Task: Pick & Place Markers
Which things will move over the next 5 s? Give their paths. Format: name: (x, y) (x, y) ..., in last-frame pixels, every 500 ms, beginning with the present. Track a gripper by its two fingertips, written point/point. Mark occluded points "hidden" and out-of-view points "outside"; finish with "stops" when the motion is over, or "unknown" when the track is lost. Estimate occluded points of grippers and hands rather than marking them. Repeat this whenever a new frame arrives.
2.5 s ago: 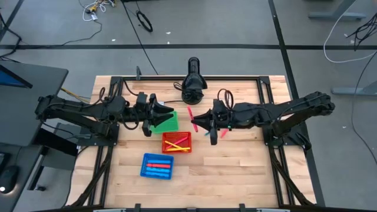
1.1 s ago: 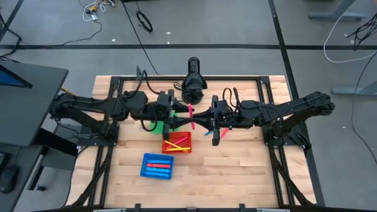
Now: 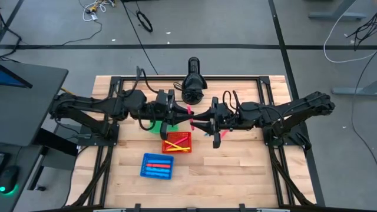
long pink marker: (191, 117) (186, 123) (177, 128) (170, 131) (168, 134) (170, 138) (175, 143) (177, 145) stops
robot's left gripper: (194, 114)/(194, 116) (190, 119)/(190, 121) (181, 127)/(181, 128) (172, 131)/(173, 132) (172, 133)/(172, 134) (174, 136)/(174, 137) (178, 141)/(178, 142) (181, 142)/(181, 143) (179, 141)/(179, 148) (190, 133)/(190, 141) (193, 123)/(192, 132)
robot's right gripper: (191, 123)/(191, 118) (197, 124)/(197, 112) (201, 121)/(201, 109) (202, 119)/(201, 107) (203, 116)/(202, 104) (203, 115)/(203, 103) (204, 115)/(203, 103) (203, 115)/(203, 103) (203, 116)/(203, 103) (205, 114)/(205, 102) (212, 109)/(212, 97)

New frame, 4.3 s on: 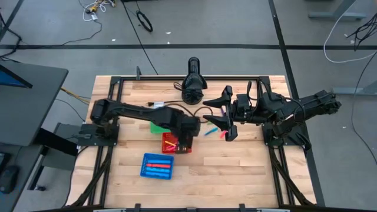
robot's left gripper: (187, 137)/(187, 144) (193, 128)/(192, 135) (188, 109)/(187, 118) (178, 96)/(178, 106) (178, 95)/(178, 105) (179, 95)/(179, 105) (178, 95)/(178, 104) (178, 96)/(178, 105) (178, 96)/(178, 105) (178, 93)/(179, 102) (178, 93)/(178, 102)
robot's right gripper: (203, 116)/(203, 104) (211, 111)/(210, 98) (212, 111)/(212, 99) (211, 99)/(215, 91) (222, 79)/(230, 74) (226, 86)/(234, 83) (224, 91)/(233, 88) (221, 100)/(229, 98) (221, 103)/(229, 101) (220, 107)/(228, 105) (219, 111)/(226, 108)

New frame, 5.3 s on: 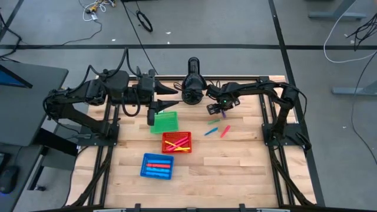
purple marker: (223, 111) (227, 111) (231, 110) (231, 100) (228, 86) (222, 75) (216, 71) (206, 81) (199, 88) (196, 91) (194, 93)
robot's left gripper: (178, 93)/(178, 102) (178, 91)/(179, 100) (178, 91)/(179, 100) (178, 90)/(179, 100) (178, 90)/(179, 100) (178, 91)/(178, 100) (178, 91)/(179, 100) (179, 88)/(179, 97) (185, 86)/(187, 95) (196, 89)/(198, 102) (198, 92)/(199, 100)
robot's right gripper: (219, 112)/(225, 110) (223, 112)/(224, 111) (230, 109)/(230, 108) (231, 98)/(232, 98) (228, 84)/(228, 84) (219, 75)/(220, 75) (217, 65)/(217, 65) (205, 79)/(205, 79) (198, 86)/(198, 86) (194, 91)/(194, 91) (194, 93)/(194, 93)

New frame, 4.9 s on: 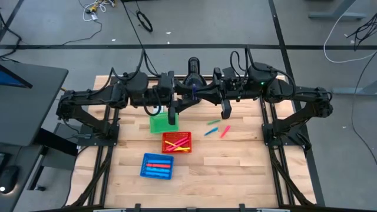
purple marker: (194, 93) (194, 94) (188, 94) (178, 96) (164, 100) (157, 105) (160, 113) (163, 120) (164, 123) (163, 125) (163, 127)
robot's left gripper: (198, 91)/(199, 101) (198, 96)/(198, 99) (194, 98)/(194, 100) (181, 96)/(181, 98) (165, 99)/(165, 101) (152, 107)/(152, 109) (157, 109)/(157, 111) (159, 120)/(159, 122) (160, 125)/(160, 126) (161, 126)/(161, 130) (159, 125)/(159, 129)

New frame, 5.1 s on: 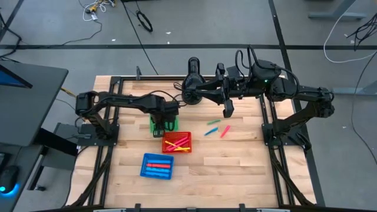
robot's left gripper: (161, 123)/(161, 128) (174, 117)/(174, 122) (175, 98)/(176, 103) (168, 92)/(169, 98) (169, 96)/(169, 102) stops
robot's right gripper: (197, 93)/(196, 88) (197, 94)/(196, 89) (196, 93)/(196, 88) (196, 94)/(196, 90) (200, 103)/(201, 99) (217, 120)/(216, 115) (229, 122)/(228, 117) (232, 127)/(228, 121) (232, 135)/(227, 129) (230, 135)/(226, 131) (227, 134)/(223, 130)

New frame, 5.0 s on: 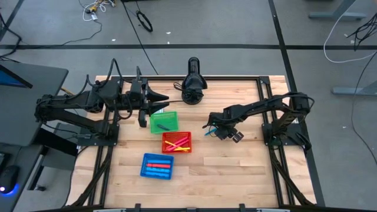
short pink marker: hidden hidden hidden (221, 118) (209, 103) (205, 96) (195, 101) (188, 104) (188, 104) (186, 102) (184, 101)
robot's left gripper: (169, 98)/(169, 104) (169, 98)/(169, 104) (169, 98)/(169, 103) (169, 97)/(169, 103) (169, 97)/(169, 103) (169, 96)/(169, 103) (176, 94)/(176, 105) (188, 99)/(187, 111) (193, 103)/(192, 114) (192, 106)/(192, 108) (185, 102)/(185, 104)
robot's right gripper: (227, 134)/(223, 130) (223, 132)/(223, 132) (225, 132)/(225, 132) (219, 119)/(219, 119) (207, 103)/(207, 102) (204, 95)/(204, 94) (192, 102)/(192, 101) (187, 103)/(187, 103) (187, 104)/(187, 103) (187, 104)/(187, 103) (190, 103)/(188, 94)

